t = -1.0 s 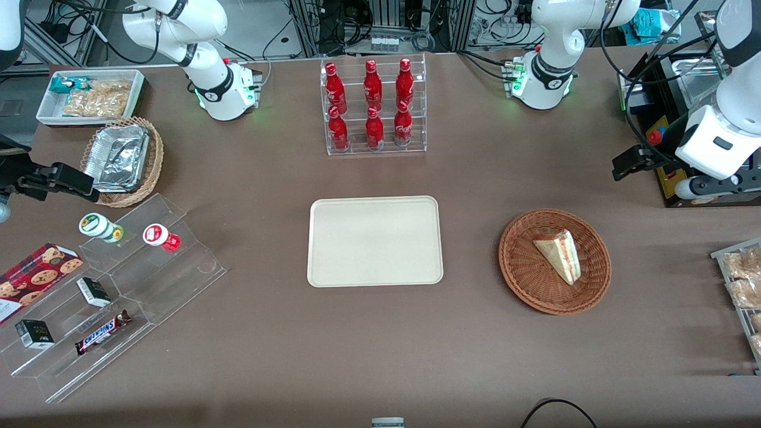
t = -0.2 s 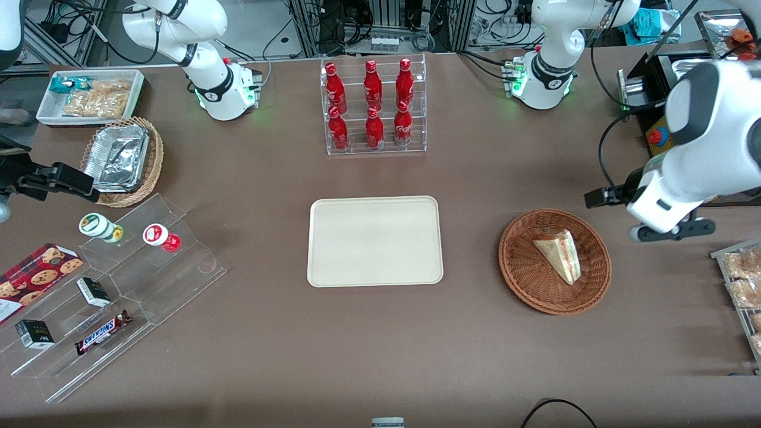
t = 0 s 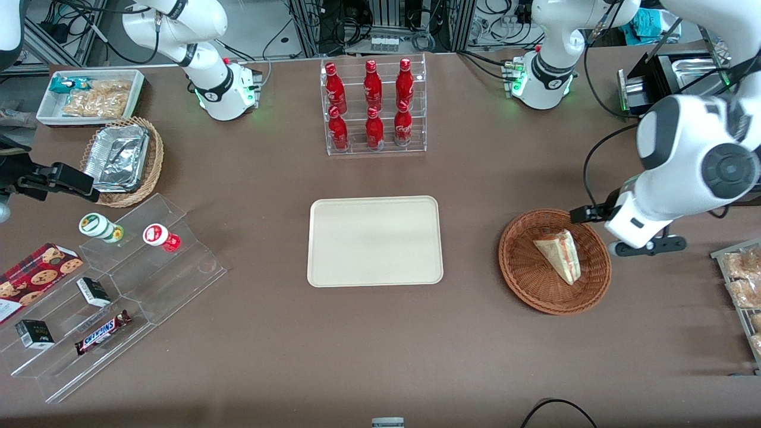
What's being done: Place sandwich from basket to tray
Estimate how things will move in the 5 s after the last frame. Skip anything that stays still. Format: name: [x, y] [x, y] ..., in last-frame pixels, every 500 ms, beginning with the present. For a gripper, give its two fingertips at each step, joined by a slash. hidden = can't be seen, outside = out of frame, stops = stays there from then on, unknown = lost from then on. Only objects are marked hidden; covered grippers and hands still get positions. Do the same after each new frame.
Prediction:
wrapped triangular sandwich: [560, 254] [560, 254] [558, 254] [553, 254] [542, 253] [469, 250] [411, 245] [382, 240] [373, 236] stops
gripper: [576, 220]/[615, 216] [557, 240]/[589, 228] [551, 253]/[576, 235] [557, 250]/[566, 242] [542, 241]/[547, 239] [471, 233]/[476, 233] [406, 230]/[411, 229] [379, 226]/[384, 226] [370, 222]/[377, 221] [356, 221]/[386, 217] [391, 219]/[426, 210]

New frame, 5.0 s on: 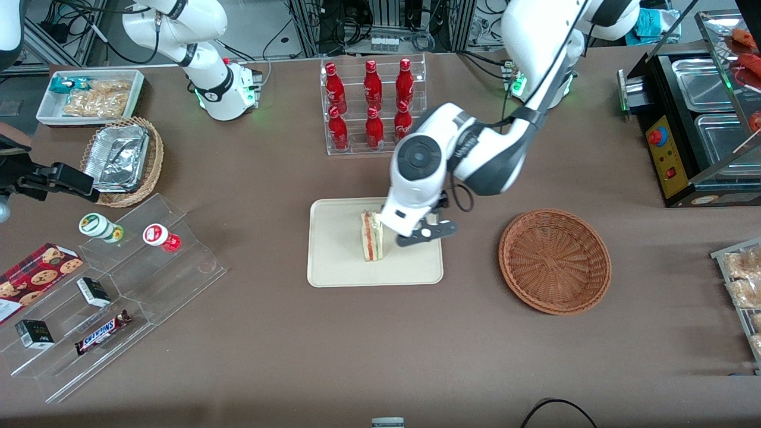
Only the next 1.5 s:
gripper: [395, 220]/[430, 211] [471, 221]/[508, 213] [540, 196]/[580, 192] [589, 169]/[634, 169]

